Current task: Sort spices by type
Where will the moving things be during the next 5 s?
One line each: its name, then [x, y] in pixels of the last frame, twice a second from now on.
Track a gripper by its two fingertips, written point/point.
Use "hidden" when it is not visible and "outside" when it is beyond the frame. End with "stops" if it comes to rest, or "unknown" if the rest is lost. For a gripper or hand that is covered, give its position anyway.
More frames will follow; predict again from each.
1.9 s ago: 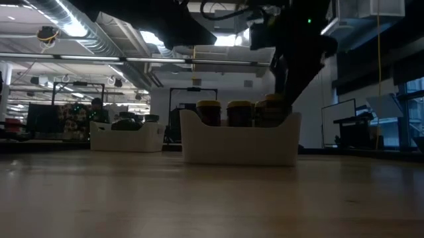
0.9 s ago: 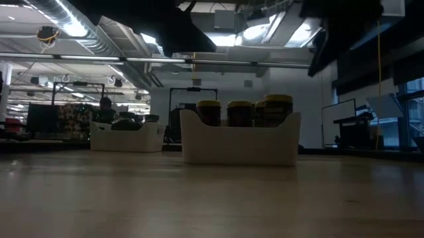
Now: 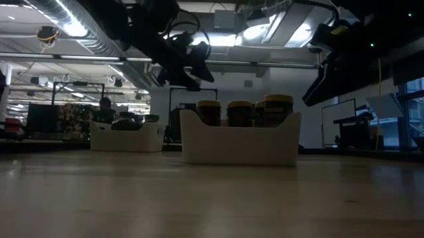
robot's left gripper: [201, 86]/[214, 81] [184, 91]/[198, 89] [187, 112]/[202, 111] [189, 126]/[202, 125] [191, 129]/[197, 130] [191, 134]/[192, 134] [199, 114]/[199, 115] [195, 71]/[195, 71] [170, 34]/[170, 33] outside outside
robot's right gripper: [309, 106]/[307, 102] [295, 91]/[292, 87] [300, 96]/[295, 92] [300, 95]/[295, 91] [300, 95]/[295, 91] [299, 94]/[294, 90] stops

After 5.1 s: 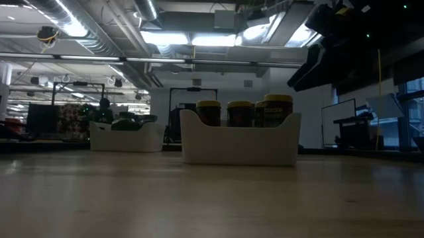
robot's left gripper: outside outside outside outside outside outside [54, 7]/outside [158, 25]/[162, 12] [210, 35]/[213, 30] [240, 68]/[245, 68] [232, 78]/[238, 78]
robot's right gripper: [296, 91]/[291, 86] [294, 88]/[289, 84] [294, 88]/[289, 84] [294, 87]/[289, 84] [294, 87]/[289, 84] [294, 87]/[289, 84] [294, 87]/[289, 84] [294, 87]/[289, 84] [315, 98]/[307, 94] [386, 79]/[375, 85] outside

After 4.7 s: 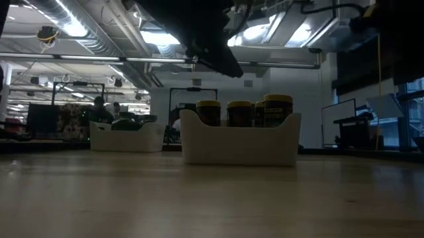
orange taco seasoning pouch: hidden hidden hidden hidden hidden hidden hidden [376, 99] [334, 89] [309, 89] [306, 108]
robot's left gripper: [236, 74]/[242, 74] [233, 77]/[238, 78] [234, 76]/[239, 77] [234, 76]/[239, 77] [234, 76]/[239, 77] [234, 76]/[239, 77] [236, 74]/[241, 74] [235, 74]/[241, 74] [241, 69]/[247, 68] [232, 51]/[236, 46] [200, 55]/[201, 48]
robot's right gripper: [422, 73]/[418, 82] outside outside outside outside outside outside [380, 100]/[379, 100] [343, 80]/[343, 80] [310, 81]/[309, 82] [315, 108]/[314, 109]

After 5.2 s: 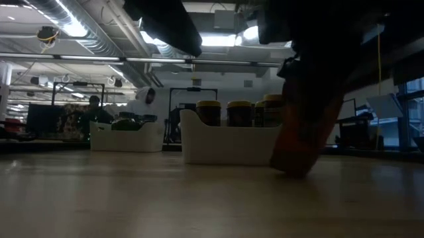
orange taco seasoning pouch: [307, 119] [299, 118] [291, 117] [284, 116] [284, 116] [284, 116] [284, 116] [284, 116] [283, 115] [275, 93] [235, 1]
robot's left gripper: [200, 53]/[200, 46] [203, 58]/[203, 52] [203, 62]/[204, 57] [210, 57]/[212, 50] [231, 45]/[240, 29] [253, 34]/[272, 0] [266, 63]/[291, 38] [270, 101]/[296, 86] [277, 114]/[290, 109] [285, 95]/[285, 95] outside
robot's right gripper: [313, 123]/[312, 123] [303, 117]/[302, 118] [291, 93]/[285, 98] [321, 64]/[308, 73] [385, 51]/[366, 53] [400, 99]/[382, 101] [375, 118]/[363, 117] [368, 115]/[357, 113] stops

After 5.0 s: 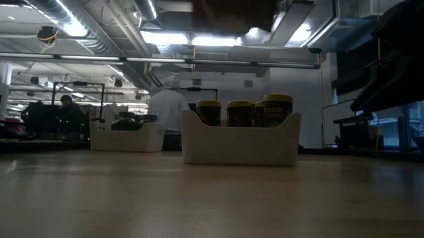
robot's right gripper: [367, 113]/[357, 112] [359, 106]/[350, 105] [353, 103]/[345, 100] stops

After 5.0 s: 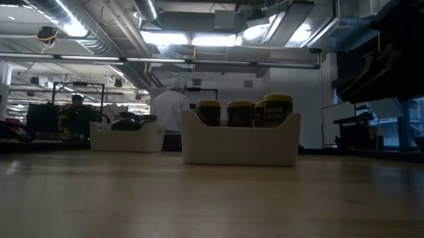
robot's left gripper: outside outside [151, 3]/outside [157, 26]/[159, 13] [164, 58]/[166, 51] [181, 52]/[183, 46] [182, 55]/[185, 50] [182, 55]/[185, 50] [182, 55]/[185, 50] [185, 54]/[188, 48] [212, 72]/[217, 68]
robot's right gripper: [353, 103]/[345, 100] [353, 103]/[346, 101] [361, 97]/[340, 101] outside/[386, 71] outside outside outside outside outside outside outside

